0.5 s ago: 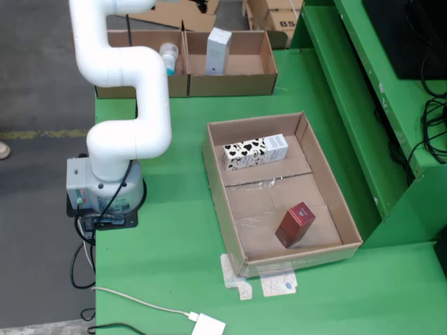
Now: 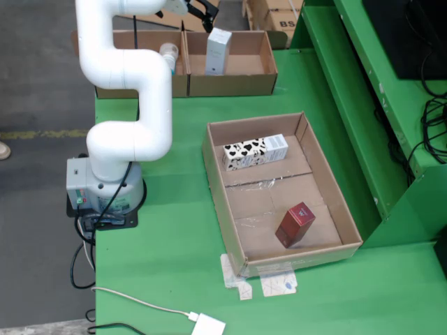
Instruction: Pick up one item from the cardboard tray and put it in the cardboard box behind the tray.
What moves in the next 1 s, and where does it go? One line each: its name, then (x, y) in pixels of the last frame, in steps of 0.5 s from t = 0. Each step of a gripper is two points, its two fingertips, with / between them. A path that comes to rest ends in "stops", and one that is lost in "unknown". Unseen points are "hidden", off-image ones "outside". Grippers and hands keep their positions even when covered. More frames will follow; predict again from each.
black two-finger gripper: (210, 31)/(216, 12) (231, 40)/(241, 23) (245, 38)/(257, 27)

